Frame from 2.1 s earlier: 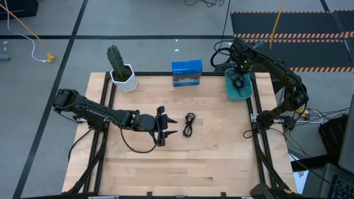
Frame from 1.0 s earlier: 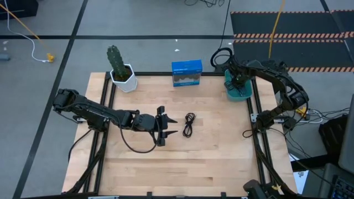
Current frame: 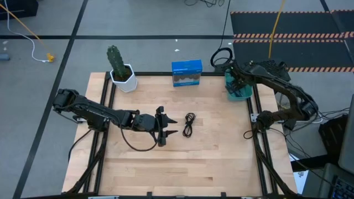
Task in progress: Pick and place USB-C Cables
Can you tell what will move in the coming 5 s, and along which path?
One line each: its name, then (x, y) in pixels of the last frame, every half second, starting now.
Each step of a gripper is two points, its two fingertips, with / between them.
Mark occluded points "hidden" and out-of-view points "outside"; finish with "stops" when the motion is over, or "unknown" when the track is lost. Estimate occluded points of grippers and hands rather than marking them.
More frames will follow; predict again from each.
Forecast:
robot's left gripper: (177, 123)/(178, 131) (177, 117)/(179, 125) (179, 109)/(182, 117) (178, 110)/(181, 118) (175, 105)/(179, 113) (179, 109)/(184, 116) (182, 118)/(186, 124) (182, 123)/(186, 129) (184, 124)/(188, 130) (185, 125)/(189, 130) (186, 122)/(188, 126)
robot's right gripper: (234, 84)/(240, 80) (235, 92)/(241, 88) (225, 104)/(229, 98) (220, 110)/(224, 103) stops

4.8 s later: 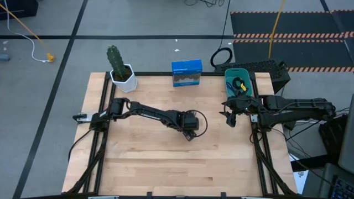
bundled black cable: hidden hidden hidden (198, 122) (194, 121) (196, 121) (200, 122) (205, 125) (207, 127) (206, 127) (206, 120)
robot's left gripper: (184, 123)/(188, 128) (187, 123)/(187, 124) (191, 122)/(191, 123) (188, 116)/(188, 116) (187, 113)/(187, 114) (187, 116)/(187, 116) (187, 117)/(187, 117) (196, 122)/(196, 123) (200, 125)/(200, 125) (199, 126)/(199, 128) (192, 117)/(193, 128)
robot's right gripper: (219, 111)/(222, 104) (219, 111)/(222, 104) (219, 111)/(222, 104) (213, 115)/(214, 107) (212, 118)/(213, 110) (211, 122)/(211, 114) (211, 125)/(211, 116) (214, 130)/(216, 119) (211, 131)/(213, 124) (211, 128)/(212, 126) (212, 123)/(212, 123)

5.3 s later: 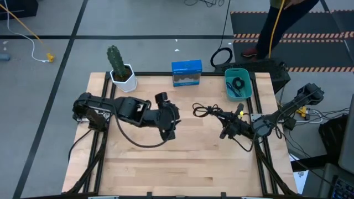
bundled black cable: (208, 111) (210, 102) (215, 93) (228, 87) (234, 86) (237, 86) (237, 87) (237, 86) (237, 86) (233, 86) (231, 85)
teal plastic bin: (238, 85) (238, 85) (238, 85) (238, 85) (238, 85) (238, 85) (238, 85) (238, 85) (238, 85) (234, 85) (231, 86)
robot's right gripper: (215, 112)/(215, 112) (215, 103)/(215, 103) (223, 95)/(223, 95) (235, 89)/(235, 89) (243, 86)/(243, 86) (244, 88)/(244, 88) (241, 86)/(242, 82) (245, 87)/(248, 82) (251, 86)/(254, 82) (249, 83)/(249, 83) (242, 78)/(242, 78)

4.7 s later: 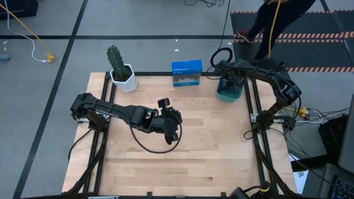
bundled black cable: (231, 86) (231, 85) (231, 84) (232, 82) (235, 81) stops
robot's left gripper: (179, 113)/(181, 119) (179, 112)/(181, 119) (179, 113)/(181, 120) (180, 113)/(181, 120) (181, 113)/(183, 120) (181, 114)/(183, 121) (180, 116)/(181, 122) (165, 109)/(168, 116) (168, 121)/(169, 123) (164, 126)/(164, 127) (151, 123)/(151, 123)
robot's right gripper: (244, 81)/(244, 81) (240, 75)/(240, 74) (230, 79)/(234, 75) (216, 97)/(218, 95) (224, 96)/(224, 96) (233, 97)/(233, 97) (228, 101)/(228, 101) (217, 114)/(217, 113) (214, 121)/(214, 121) stops

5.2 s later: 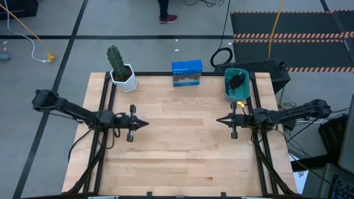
robot's left gripper: (149, 124)/(149, 125) (144, 122)/(144, 122) (141, 120)/(141, 121) (141, 121)/(141, 121) (142, 121)/(142, 122) (142, 122)/(142, 122) (141, 118)/(141, 118) (138, 117)/(138, 117) stops
robot's right gripper: (216, 121)/(216, 121) (220, 119)/(220, 119) (223, 122)/(223, 122) (223, 119)/(223, 119) (222, 116)/(222, 116) stops

